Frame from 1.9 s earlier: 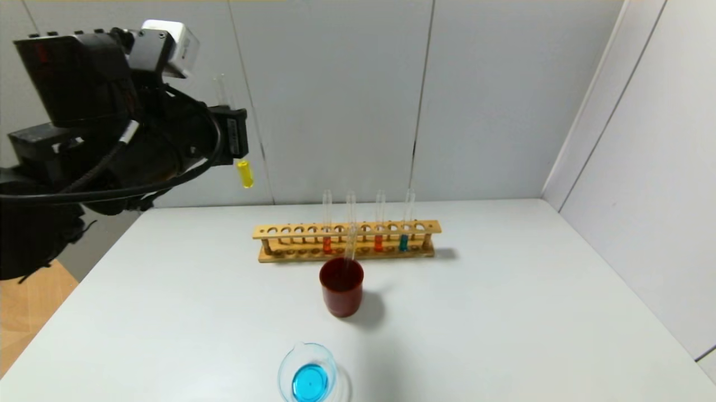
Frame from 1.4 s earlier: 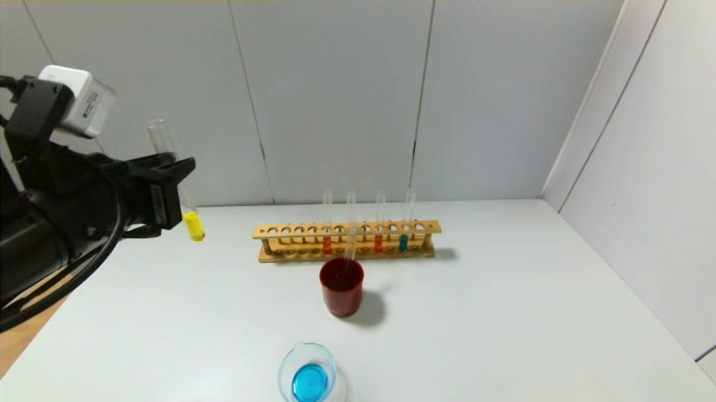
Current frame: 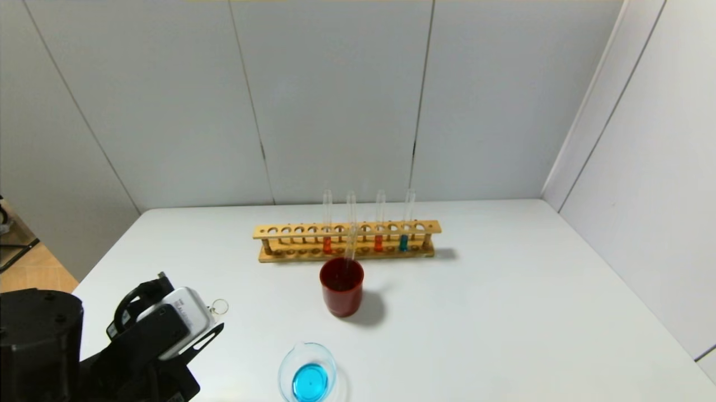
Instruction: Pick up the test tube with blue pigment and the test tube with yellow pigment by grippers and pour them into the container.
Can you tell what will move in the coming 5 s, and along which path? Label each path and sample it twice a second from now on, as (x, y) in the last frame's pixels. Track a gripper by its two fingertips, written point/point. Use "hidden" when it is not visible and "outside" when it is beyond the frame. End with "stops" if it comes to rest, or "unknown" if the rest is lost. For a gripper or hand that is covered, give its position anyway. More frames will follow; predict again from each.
test tube with yellow pigment: (188, 338) hidden hidden hidden (223, 329) (228, 329) (231, 336) (235, 340) (240, 341) stops
robot's left gripper: (211, 317)/(218, 327) (247, 312)/(251, 322) (248, 320)/(250, 331) (245, 326)/(246, 337) (241, 320)/(242, 330) (253, 323)/(253, 333) (256, 333)/(255, 344) (261, 338)/(261, 349) (266, 340)/(265, 351) stops

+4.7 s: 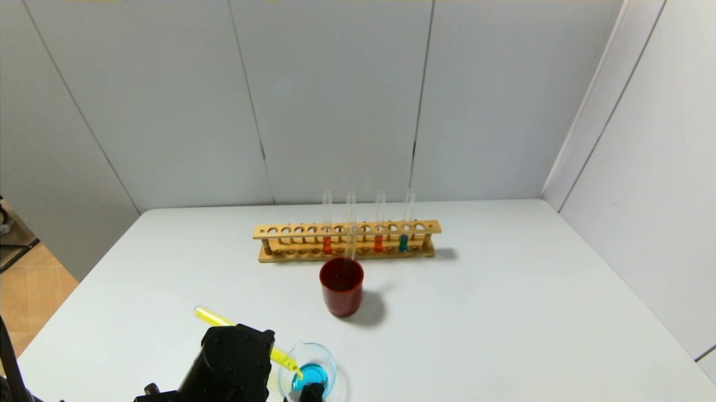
test tube with yellow pigment: (246, 338) (243, 337) (243, 335) (247, 332) (247, 333) (249, 331) (250, 328) (252, 324) (253, 320) stops
robot's left gripper: (270, 339)/(267, 349) (267, 340)/(264, 350) (270, 335)/(267, 345) (273, 335)/(269, 344) (272, 336)/(268, 345) (269, 336)/(265, 345) (277, 329)/(273, 337) stops

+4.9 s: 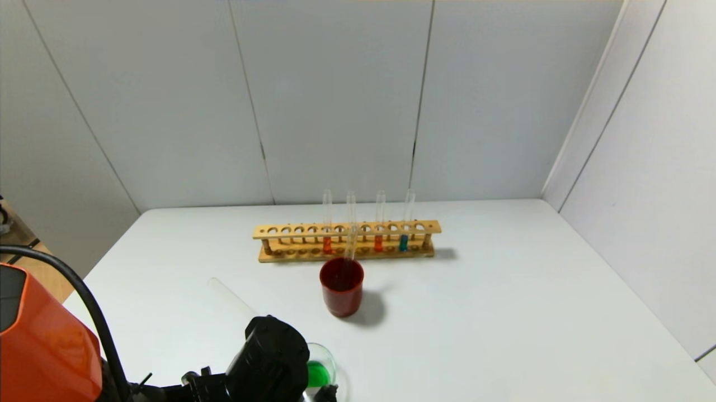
test tube with yellow pigment: (256, 319) (257, 318) (260, 318) (262, 317) (252, 318) (238, 319) (242, 316) (255, 309) hidden hidden (305, 223)
robot's left gripper: (278, 328)/(272, 336) (276, 327)/(270, 335) (278, 327)/(271, 334) (280, 327)/(273, 334) (277, 324)/(270, 331) (267, 325)/(262, 333) (264, 318)/(263, 327) (281, 291)/(286, 300) (275, 272)/(283, 279) (277, 213)/(287, 218) (307, 203)/(316, 206)

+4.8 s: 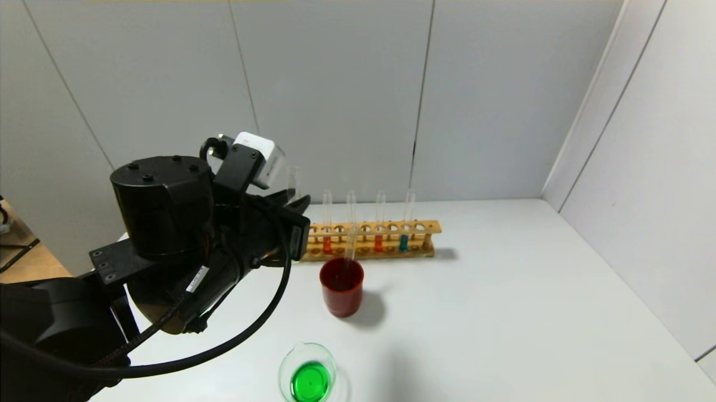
test tube with yellow pigment: (294, 220) (320, 229) (338, 240) (339, 251) (337, 256) (341, 264) stops
robot's left gripper: (296, 197)/(305, 201) (322, 209)/(331, 212) (342, 218)/(350, 221) (340, 230)/(348, 232) (337, 234)/(344, 237) (326, 232)/(354, 241) (312, 216)/(360, 230) (255, 186)/(313, 199) (103, 171)/(186, 180) outside outside

